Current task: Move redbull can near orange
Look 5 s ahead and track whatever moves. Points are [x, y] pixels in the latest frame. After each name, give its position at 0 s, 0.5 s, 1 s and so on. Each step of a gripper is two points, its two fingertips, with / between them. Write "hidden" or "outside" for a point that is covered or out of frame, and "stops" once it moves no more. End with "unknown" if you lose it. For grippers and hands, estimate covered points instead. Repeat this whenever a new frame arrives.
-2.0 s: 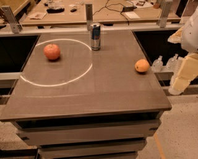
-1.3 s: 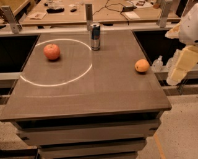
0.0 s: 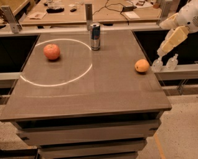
robot gripper: [160, 54]/[160, 25] [154, 54]/[159, 24] [147, 55]/[155, 24] [141, 51]/[152, 24] [137, 47]/[151, 25] [136, 48]/[151, 25] [131, 46]/[146, 26] [123, 43]/[138, 25] [117, 42]/[132, 25] [112, 41]/[127, 26] [107, 41]/[122, 26]

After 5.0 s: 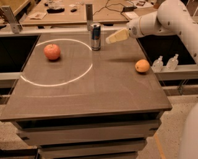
blue and silver Red Bull can: [96, 36] [96, 36] [96, 36] [96, 36] [96, 36] [95, 36] [94, 37] [96, 36] [103, 32] [112, 31] [121, 32]
robot gripper: [107, 41]/[122, 26] [103, 41]/[118, 27] [99, 41]/[114, 27] [94, 41]/[108, 27] [87, 41]/[99, 28] [87, 40]/[94, 31] [88, 39]/[90, 33] [91, 37]/[92, 32] [97, 34]/[98, 28] [107, 33]/[107, 27] [115, 34]/[116, 28]

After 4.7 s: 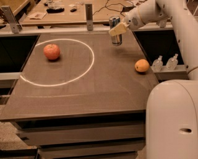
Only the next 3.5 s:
blue and silver Red Bull can: [116, 31] [124, 33] [130, 35] [136, 38] [137, 42] [135, 46] [133, 50] [131, 51]
robot gripper: [110, 33]/[110, 27] [118, 35]/[118, 29] [124, 37]/[125, 31] [130, 39]/[130, 33] [131, 44]/[131, 37] [129, 48]/[130, 41] [127, 51]/[128, 44] [125, 52]/[127, 45]

